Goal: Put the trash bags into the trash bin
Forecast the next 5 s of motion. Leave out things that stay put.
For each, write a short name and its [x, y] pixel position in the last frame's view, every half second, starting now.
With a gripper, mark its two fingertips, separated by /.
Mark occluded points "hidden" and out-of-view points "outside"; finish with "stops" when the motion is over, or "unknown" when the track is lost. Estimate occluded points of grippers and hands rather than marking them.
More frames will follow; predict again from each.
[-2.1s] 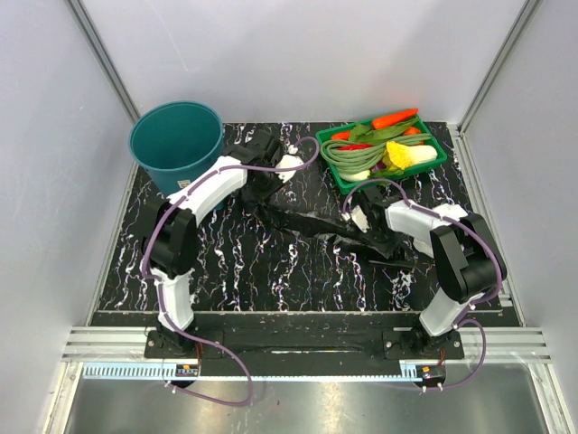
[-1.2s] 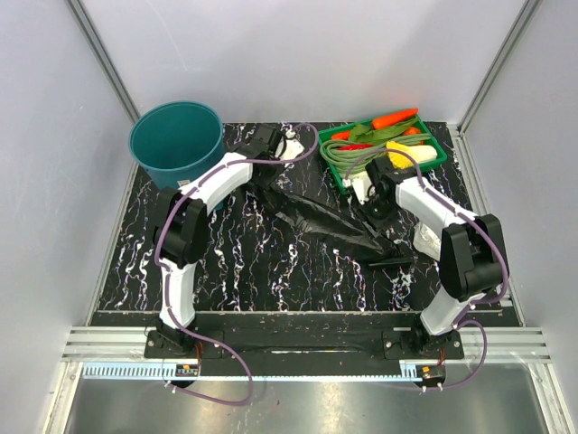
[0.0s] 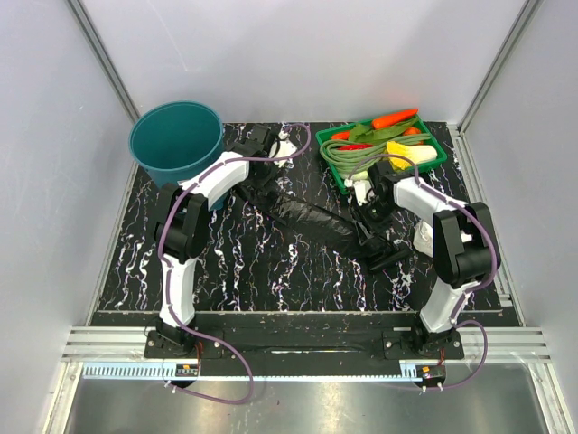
unrolled black trash bag: [295, 209] [295, 207] [295, 204] [294, 202] [297, 203] [297, 203] [297, 203] [297, 204] [301, 207] [301, 218] [289, 231]
robot's left gripper: [254, 178]/[267, 191] [248, 180]/[265, 195] [251, 170]/[267, 186] [255, 171]/[270, 189] [258, 179]/[269, 198] [258, 195]/[264, 213] [268, 191]/[276, 208] [273, 170]/[285, 187] [275, 177]/[285, 196] [270, 201]/[276, 219] [262, 225]/[267, 240]
robot's right gripper: [362, 243]/[371, 238] [370, 247]/[377, 242] [388, 255]/[394, 249] [394, 260]/[399, 253] [368, 231]/[375, 225] [363, 230]/[370, 225] [365, 236]/[372, 231] [364, 234]/[372, 229] [365, 236]/[373, 232] [364, 231]/[372, 226] [361, 232]/[368, 227]

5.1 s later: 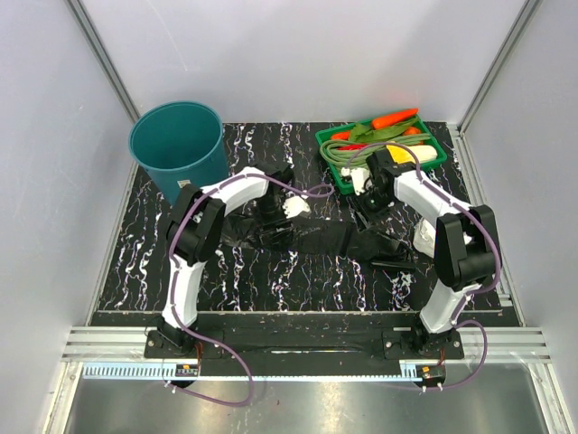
unrolled black trash bag: [285, 235] [281, 241] [274, 253] stops
robot's left gripper: [261, 230]/[265, 244] [253, 241]/[256, 253] [245, 255]/[246, 258] [235, 258]/[235, 258] [220, 244]/[220, 244] [243, 212]/[246, 219] [263, 214]/[267, 221] [271, 213]/[276, 221] [273, 212]/[277, 220] [275, 214]/[280, 222] [299, 208]/[305, 216]
robot's right gripper: [360, 231]/[368, 227] [359, 231]/[366, 226] [357, 231]/[365, 226] [357, 231]/[365, 226] [359, 232]/[366, 227] [360, 235]/[370, 228] [361, 241]/[371, 231] [361, 242]/[369, 231] [360, 245]/[366, 235] [362, 243]/[362, 243] [362, 242]/[362, 242]

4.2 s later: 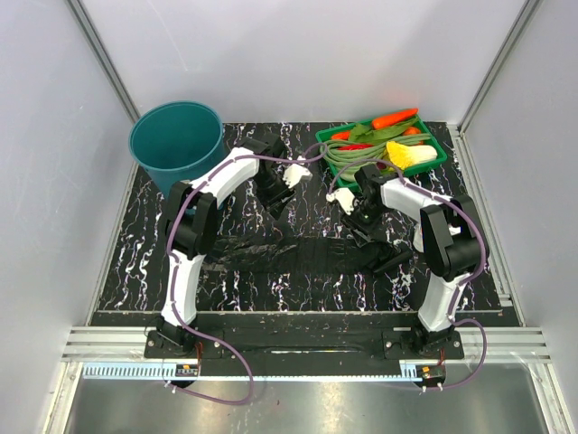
robot's left gripper: [274, 212]/[278, 220] [283, 213]/[288, 220] [306, 210]/[312, 218] [327, 216]/[331, 226] [329, 229]/[332, 240] [332, 234]/[333, 241] [335, 239]/[335, 240] [325, 239]/[325, 239] [321, 233]/[321, 233] [318, 238]/[318, 238] [317, 237]/[317, 237]
robot's right gripper: [359, 245]/[364, 238] [362, 243]/[362, 243] [361, 232]/[361, 232] [361, 233]/[361, 233] [362, 230]/[362, 230] [360, 231]/[360, 231] [361, 231]/[361, 231] [354, 237]/[364, 230] [345, 234]/[356, 225] [340, 235]/[349, 225] [338, 237]/[344, 227]

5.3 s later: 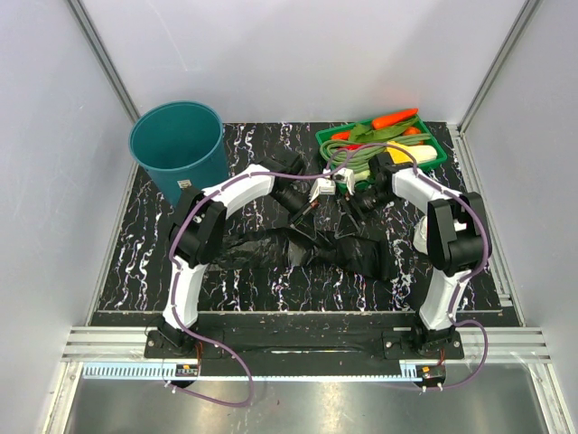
unrolled black trash bag: [271, 248] [271, 248] [271, 248] [270, 248] [270, 249] [269, 248] [268, 248] [268, 247] [268, 246] [265, 245] [260, 244]
black trash bag roll: [381, 259] [381, 259] [381, 259] [381, 259] [380, 259] [379, 259] [378, 259] [378, 259] [376, 257] [372, 255] [365, 251]
robot's left gripper: [316, 238]/[316, 238] [315, 240]/[315, 240] [314, 242]/[314, 242] [314, 240]/[314, 240] [315, 239]/[315, 239] [315, 238]/[315, 238] [315, 238]/[315, 238] [315, 235]/[315, 235] [314, 231]/[314, 231] [312, 229]/[312, 229] [307, 224]/[307, 224]
robot's right gripper: [335, 236]/[341, 227] [334, 238]/[337, 233] [333, 240]/[337, 232] [337, 238]/[342, 230] [335, 242]/[339, 234] [331, 247]/[333, 243] [335, 244]/[335, 244] [339, 241]/[339, 241] [343, 236]/[343, 236] [347, 235]/[347, 235] [351, 233]/[351, 233]

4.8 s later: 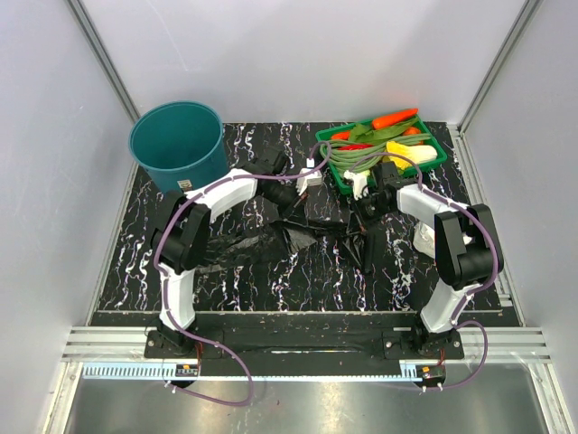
unrolled black trash bag: [260, 244] [259, 244] [256, 244] [253, 242] [250, 234] [248, 231] [253, 230] [255, 227] [261, 228] [267, 229] [272, 230]
black trash bag roll: [367, 252] [361, 250] [354, 245] [348, 241] [355, 237] [366, 233] [373, 235] stops
robot's left gripper: [307, 224]/[307, 224] [307, 226]/[307, 226] [307, 221]/[307, 221] [302, 216]/[302, 216] [298, 204]/[298, 204] [296, 196]/[296, 196] [303, 195]/[303, 195] [309, 191]/[309, 191] [315, 183]/[315, 183] [322, 188]/[322, 188] [325, 189]/[327, 195]
robot's right gripper: [350, 233]/[350, 233] [351, 237]/[351, 237] [347, 233]/[347, 233] [346, 231]/[346, 231] [354, 228]/[354, 228] [377, 229]/[377, 229] [384, 228]/[398, 218] [381, 210]/[398, 201] [355, 204]/[370, 193] [330, 206]/[342, 194] [336, 198]/[336, 198]

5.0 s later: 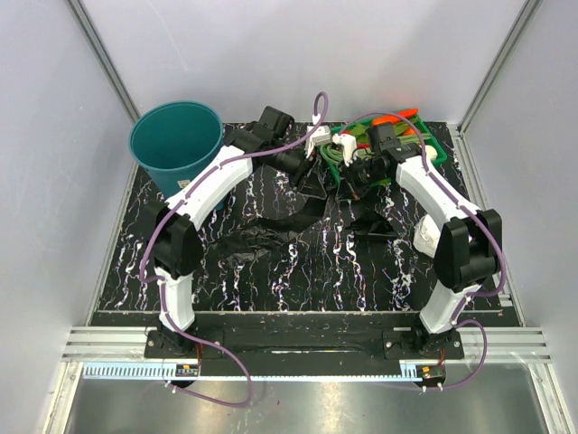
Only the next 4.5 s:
unrolled black trash bag: [273, 231] [290, 222] [303, 227] [305, 227] [316, 223] [328, 218] [329, 217] [329, 216] [324, 215] [318, 216]
robot's left gripper: [324, 189]/[326, 196] [276, 198]/[284, 214] [250, 230]/[258, 248] [247, 249]/[249, 255] [273, 242]/[273, 242] [300, 222]/[300, 222] [302, 222]/[302, 222] [299, 219]/[299, 219] [281, 204]/[283, 213] [280, 194]/[284, 211]
robot's right gripper: [337, 199]/[337, 199] [363, 203]/[363, 203] [364, 205]/[375, 199] [354, 200]/[365, 193] [350, 205]/[360, 198] [328, 220]/[334, 206] [319, 222]/[324, 207] [316, 216]/[316, 216] stops

